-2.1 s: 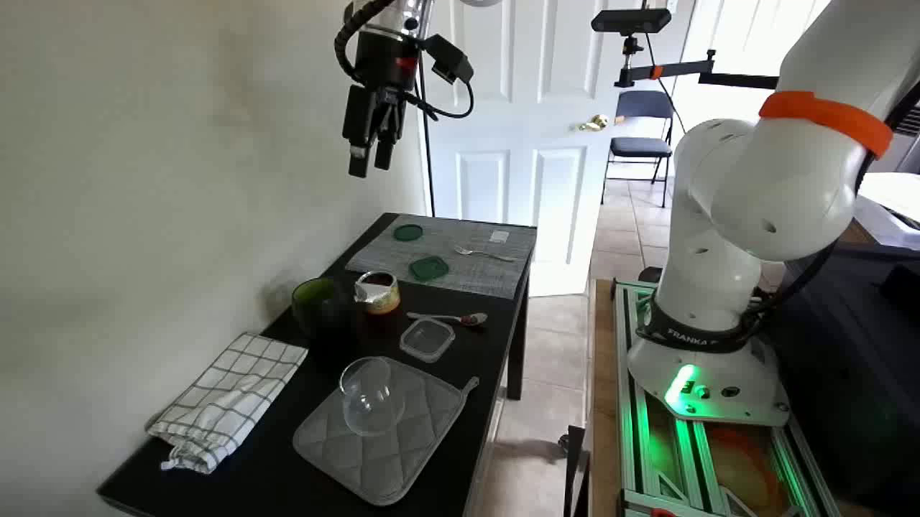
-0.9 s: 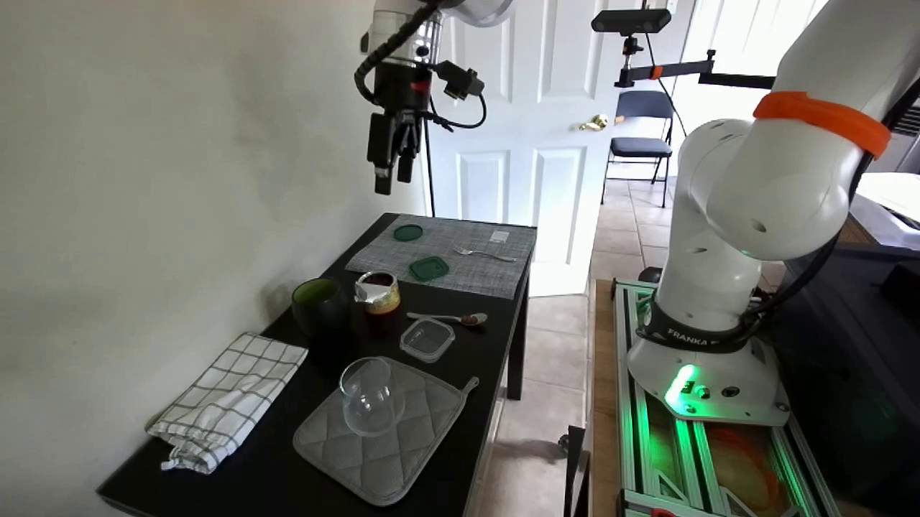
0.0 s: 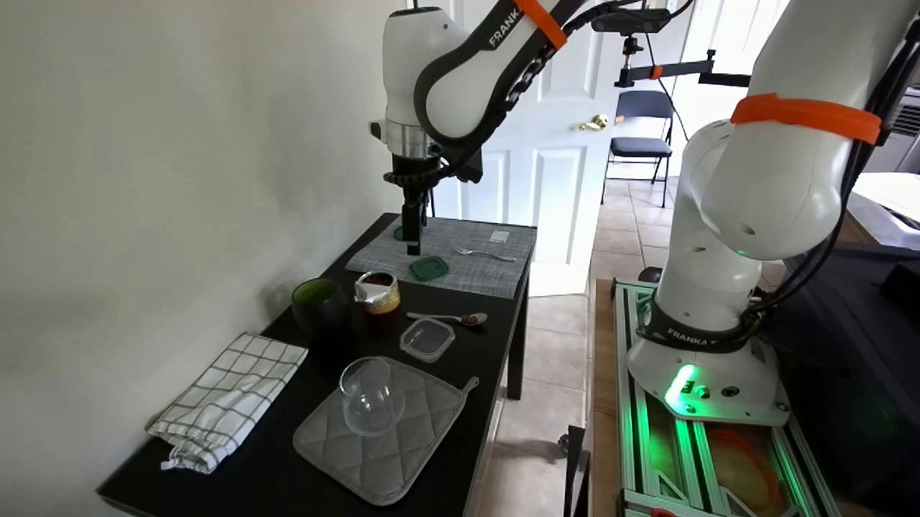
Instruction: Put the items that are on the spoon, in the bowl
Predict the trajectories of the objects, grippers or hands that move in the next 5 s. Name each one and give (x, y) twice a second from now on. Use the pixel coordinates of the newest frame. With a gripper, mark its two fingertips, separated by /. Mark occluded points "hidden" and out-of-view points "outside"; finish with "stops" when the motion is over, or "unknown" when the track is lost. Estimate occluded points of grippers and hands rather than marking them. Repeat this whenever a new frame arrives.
gripper: (420, 226)/(414, 253) (422, 235)/(417, 263) (431, 246)/(422, 272) (432, 267)/(417, 291) (434, 282)/(418, 305) (436, 290)/(420, 311) (440, 296)/(423, 319) (439, 307)/(428, 321) (435, 310)/(432, 312) (434, 308)/(432, 311) (436, 301)/(433, 303)

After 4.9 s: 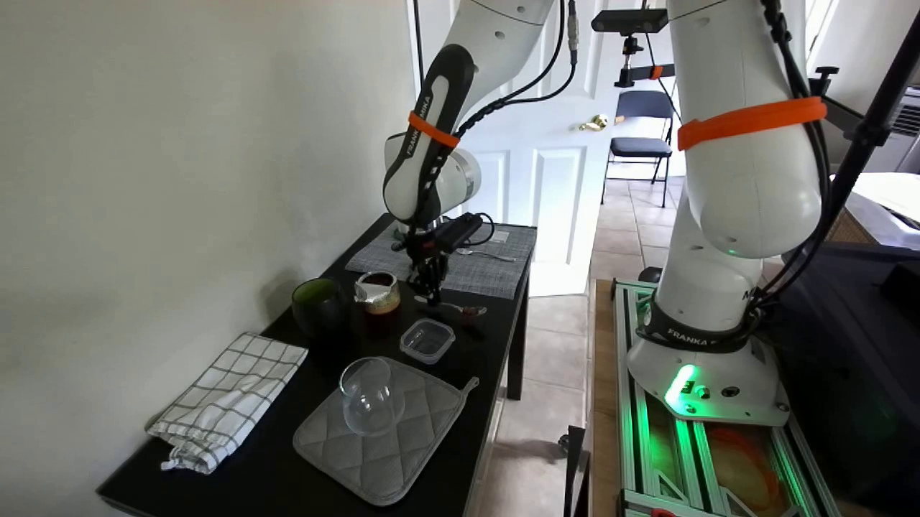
metal spoon: (451, 306) (446, 294) (427, 284) (402, 295) (387, 301) (380, 303) (380, 294) stops
small reddish food pieces: (471, 310) (466, 298) (446, 290) (422, 303) (411, 311) (408, 315) (410, 308) stops
gripper: (436, 302)/(434, 305) (430, 290)/(428, 293) (405, 282)/(402, 284) (377, 289)/(375, 292) (366, 296)/(364, 299) (359, 297)/(357, 300) (362, 287)/(361, 290) (360, 275)/(358, 278) (360, 271)/(358, 274) (361, 276)/(361, 279) (361, 279)/(360, 282)

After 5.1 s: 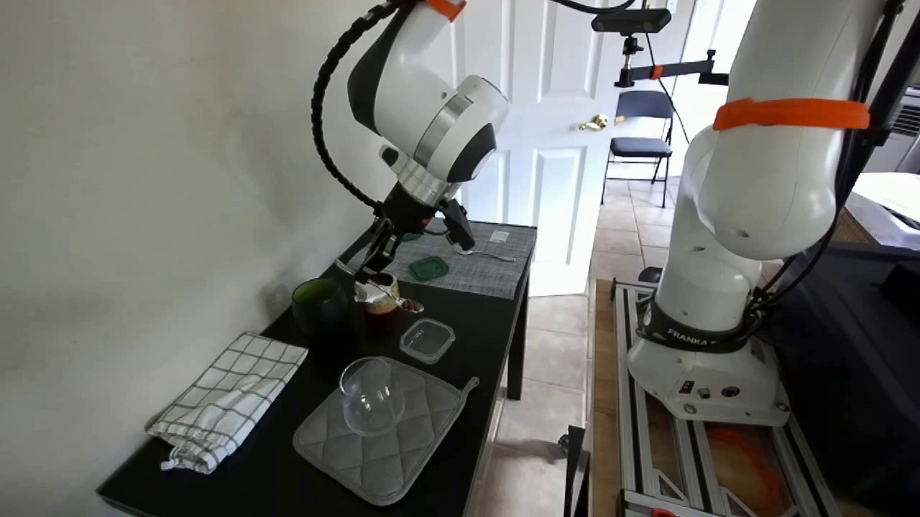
small reddish food pieces: (411, 306) (413, 306) (414, 307) (409, 303) (405, 303) (404, 313) (413, 327) (420, 335) (423, 337) stops

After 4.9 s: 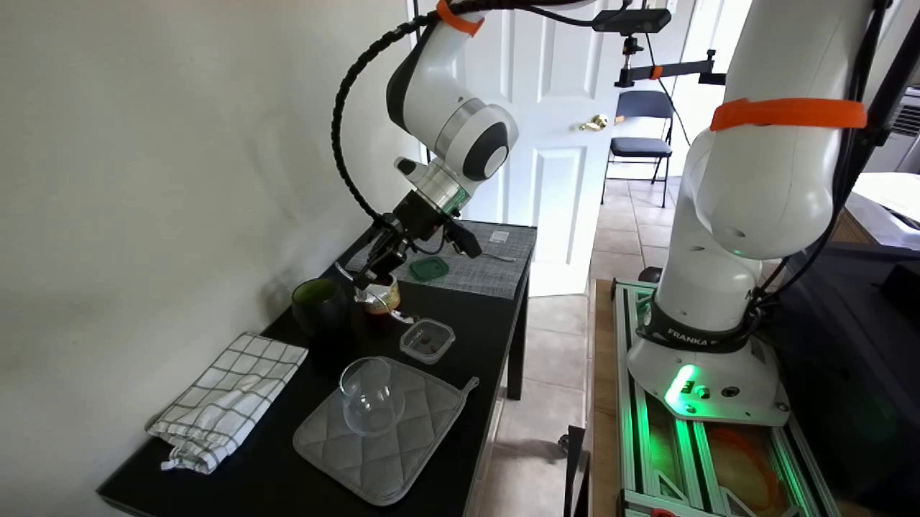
metal spoon: (375, 294) (379, 297) (393, 289) (414, 285) (434, 294) (445, 294) (452, 292) (453, 296) (454, 300) stops
gripper: (358, 287)/(359, 289) (361, 289)/(362, 291) (371, 283)/(372, 285) (393, 277)/(393, 280) (416, 292)/(417, 296) (425, 293)/(426, 296) (433, 292)/(434, 295) (438, 295)/(438, 298) (436, 301)/(437, 303) (436, 304)/(437, 307) (436, 302)/(439, 314)

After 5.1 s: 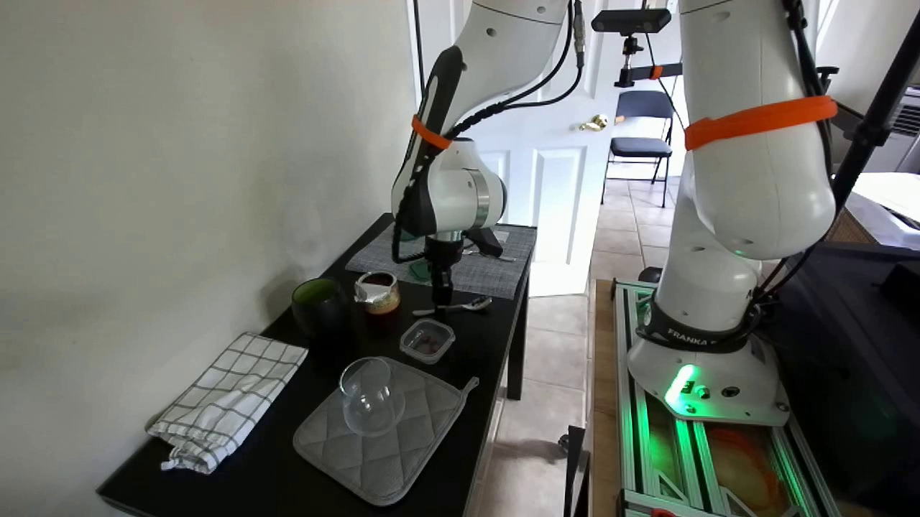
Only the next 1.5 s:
gripper: (436, 301)/(439, 314) (428, 286)/(434, 310) (419, 271)/(422, 293) (414, 255)/(415, 278)

